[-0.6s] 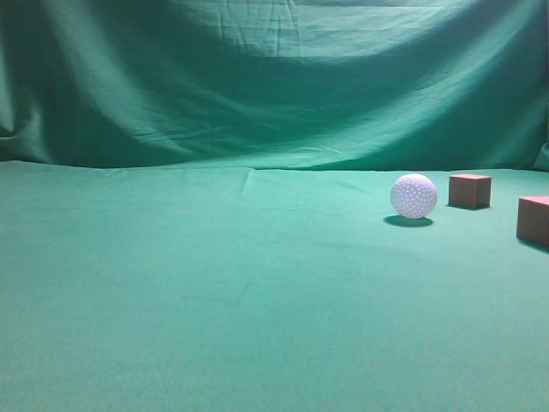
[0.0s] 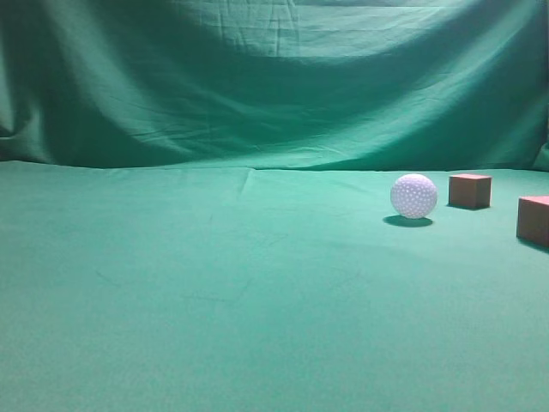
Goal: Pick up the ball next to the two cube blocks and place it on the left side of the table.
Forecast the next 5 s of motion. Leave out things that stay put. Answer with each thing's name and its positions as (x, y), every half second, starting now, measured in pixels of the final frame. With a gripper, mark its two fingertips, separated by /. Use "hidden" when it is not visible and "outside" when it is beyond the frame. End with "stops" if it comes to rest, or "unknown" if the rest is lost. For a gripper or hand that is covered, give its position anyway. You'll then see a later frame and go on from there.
white dimpled ball: (413, 196) (413, 196) (413, 196) (413, 196) (413, 196) (413, 196) (415, 195) (346, 137) (169, 73) (28, 158) (0, 181)
robot's right gripper: outside outside outside outside outside (409, 131)/(445, 135) (396, 204)/(437, 201) (357, 177)/(378, 176) (98, 32)/(128, 38) outside outside/(14, 184)

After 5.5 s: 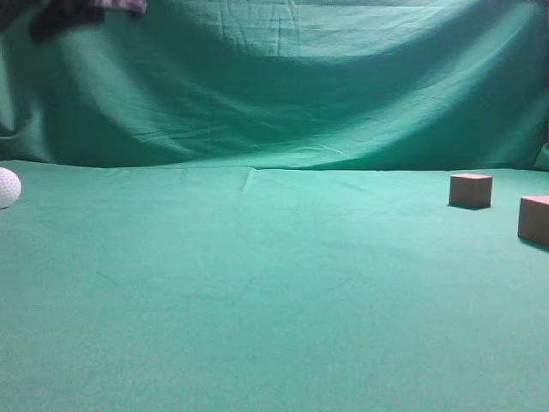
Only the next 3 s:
robot's right gripper: (0, 24)/(29, 32) outside outside outside stops

